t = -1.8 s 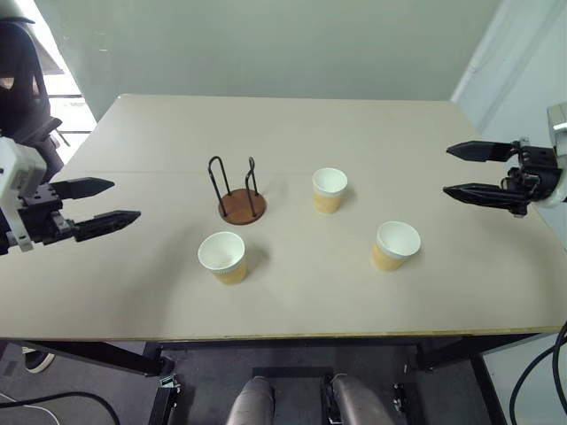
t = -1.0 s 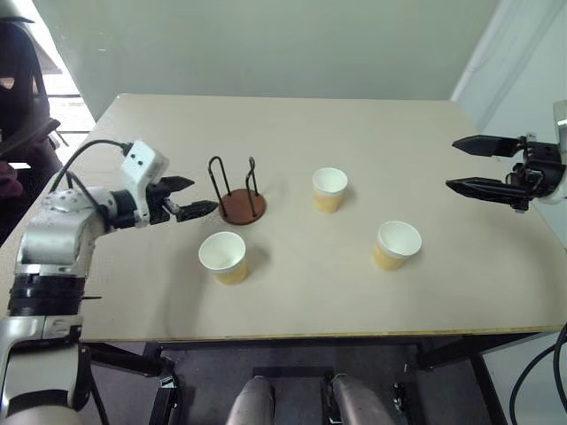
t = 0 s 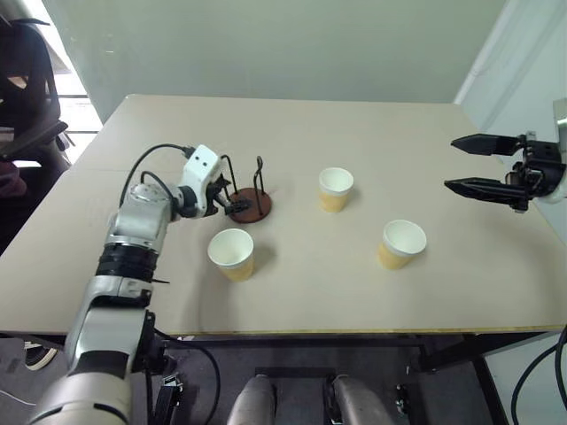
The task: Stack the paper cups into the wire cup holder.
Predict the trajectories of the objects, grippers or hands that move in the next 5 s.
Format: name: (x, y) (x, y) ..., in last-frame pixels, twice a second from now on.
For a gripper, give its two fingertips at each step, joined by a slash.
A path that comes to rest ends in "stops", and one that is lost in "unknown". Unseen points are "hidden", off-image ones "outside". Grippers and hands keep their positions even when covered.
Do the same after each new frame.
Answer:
wire cup holder with wooden base: (246, 193) (248, 194) (257, 190) (287, 193) (303, 240) (316, 277) (325, 279) (325, 284) (324, 285) (319, 287) (316, 286)
left gripper: (231, 182)/(252, 203) (246, 194)/(249, 197) (254, 190)/(257, 194) (284, 192)/(287, 196) (300, 236)/(303, 241) (314, 273)/(316, 278) (323, 276)/(326, 280) (319, 270)/(328, 292) (296, 252)/(310, 286) (237, 220)/(245, 264) (213, 216)/(213, 272)
right gripper: (450, 143)/(444, 182) (448, 143)/(441, 183) (448, 143)/(441, 183) (452, 146)/(443, 186) (450, 147)/(442, 186) (448, 150)/(440, 189) (446, 152)/(438, 191) (446, 152)/(438, 191) (444, 153)/(437, 193) (418, 201)/(423, 248) (396, 229)/(405, 273)

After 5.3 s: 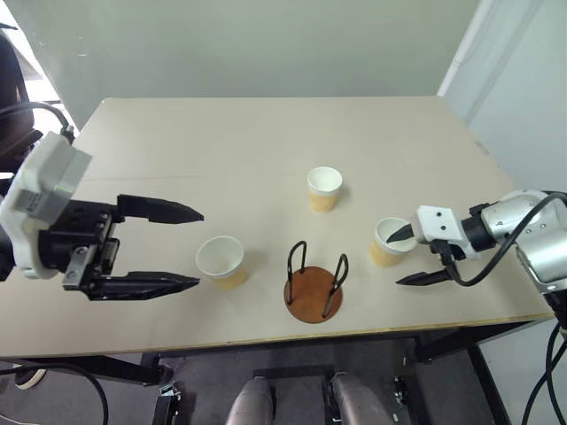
yellow and white paper cup: (393, 242) (391, 242) (394, 231) (358, 224) (320, 232) (321, 256) (313, 276) stops
yellow and white paper cup: (324, 189) (323, 189) (322, 189) (321, 189) (320, 189) (320, 189) (319, 189) (316, 189) (318, 189) (327, 170) (330, 173)
yellow and white paper cup: (222, 262) (220, 262) (220, 263) (218, 263) (217, 263) (217, 263) (216, 263) (212, 265) stops
left gripper: (205, 218)/(200, 281) (194, 220)/(194, 280) (175, 227)/(178, 283) (169, 228)/(174, 283) (167, 227)/(173, 282) (167, 231)/(173, 287) (166, 230)/(174, 285) (166, 229)/(176, 283) (167, 238)/(179, 293) (167, 238)/(180, 293) (175, 230)/(184, 283)
right gripper: (385, 242)/(395, 282) (389, 249)/(386, 259) (398, 234)/(392, 246) (369, 226)/(361, 242) (337, 233)/(327, 253) (330, 251)/(329, 273) (317, 228)/(332, 265) (318, 157)/(324, 198) (314, 184)/(318, 209) (334, 173)/(330, 184) (353, 170)/(343, 188)

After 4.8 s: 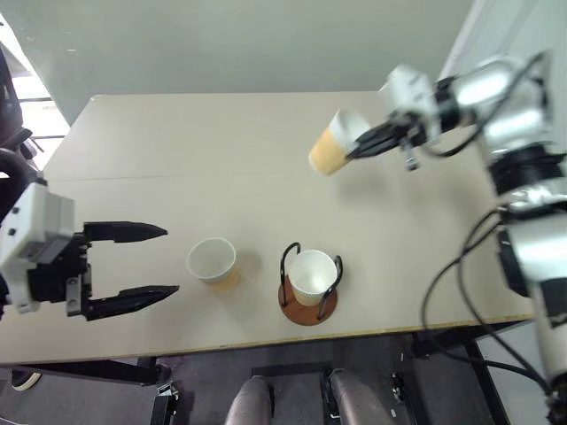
wire cup holder with wooden base: (309, 288) (302, 285) (302, 287) (305, 285) (309, 282) (311, 282) (312, 282) (314, 282) (316, 284) (317, 284) (321, 284)
yellow and white paper cup: (338, 142) (318, 220) (317, 237) (315, 248) (314, 252) (311, 266) (312, 269) (314, 269) (317, 271) (318, 271) (323, 272)
yellow and white paper cup: (214, 265) (208, 264) (207, 266) (207, 266) (207, 266) (207, 266) (209, 265) (211, 264) (213, 265) (217, 254) (239, 205)
left gripper: (168, 233)/(180, 287) (184, 226)/(190, 278) (185, 230)/(190, 282) (184, 231)/(189, 284) (183, 232)/(189, 285) (183, 231)/(189, 284) (187, 239)/(189, 290) (203, 243)/(200, 290) (219, 251)/(213, 288) (221, 258)/(223, 273) (237, 217)/(245, 228)
right gripper: (353, 143)/(346, 158) (353, 211)/(339, 235) (342, 234)/(333, 254) (333, 247)/(327, 264) (329, 250)/(328, 269) (321, 254)/(339, 281) (335, 213)/(360, 259) (431, 195)/(435, 236) (461, 183)/(456, 227) (456, 184)/(450, 229) (462, 195)/(457, 240)

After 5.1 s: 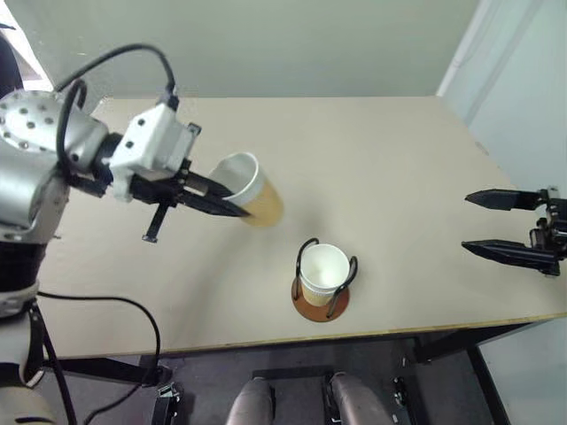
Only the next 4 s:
wire cup holder with wooden base: (322, 284) (329, 283) (334, 287) (336, 286) (336, 286) (335, 285) (330, 286) (327, 282) (325, 281)
yellow and white paper cup: (322, 279) (328, 279) (334, 282) (336, 281) (336, 281) (336, 278) (331, 279) (328, 275) (326, 274)
yellow and white paper cup: (324, 272) (330, 273) (337, 277) (339, 276) (339, 275) (338, 272) (334, 274) (330, 270) (329, 268)
yellow and white paper cup: (245, 189) (305, 205) (322, 226) (332, 236) (338, 251) (341, 266) (337, 267) (332, 263) (330, 261)
left gripper: (243, 203)/(251, 215) (293, 213)/(299, 230) (311, 231)/(314, 249) (324, 240)/(321, 258) (338, 246)/(315, 267) (355, 206)/(315, 251) (204, 196)/(206, 238) (165, 196)/(179, 235) (163, 196)/(180, 234)
right gripper: (464, 198)/(461, 243) (465, 204)/(458, 252) (469, 208)/(458, 256) (470, 205)/(458, 254) (470, 205)/(458, 253) (463, 200)/(452, 248) (445, 199)/(443, 243) (429, 193)/(432, 236) (423, 191)/(427, 233)

